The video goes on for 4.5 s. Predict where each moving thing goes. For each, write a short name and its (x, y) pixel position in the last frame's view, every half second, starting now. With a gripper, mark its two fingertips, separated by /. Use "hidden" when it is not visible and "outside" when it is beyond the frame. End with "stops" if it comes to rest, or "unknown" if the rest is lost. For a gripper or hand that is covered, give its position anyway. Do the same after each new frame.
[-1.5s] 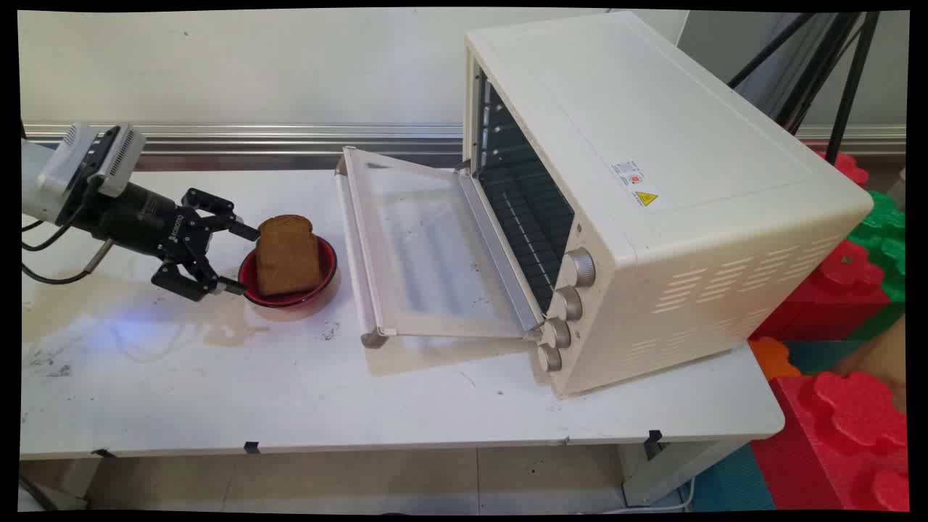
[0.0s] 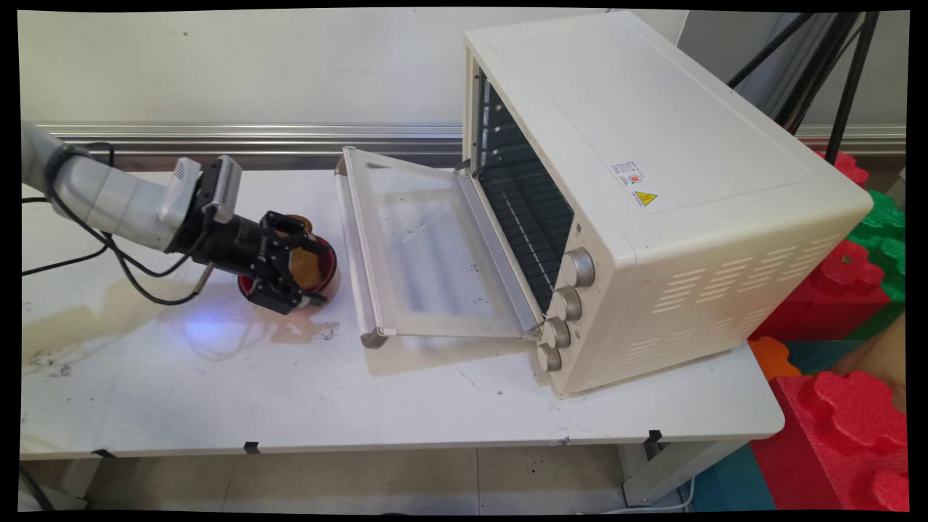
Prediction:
glass oven door with handle: (426, 246) (426, 246) (426, 246) (427, 246) (429, 242) (433, 235) (438, 228) (446, 220) (459, 211) (490, 199)
black robot gripper: (328, 248)/(325, 300) (337, 259)/(335, 295) (346, 270)/(344, 290) (356, 276)/(354, 283) (367, 264)/(366, 272) (384, 254)/(383, 262) (399, 244)/(397, 252) (416, 232)/(413, 241) (435, 220)/(432, 229) (458, 205)/(455, 214)

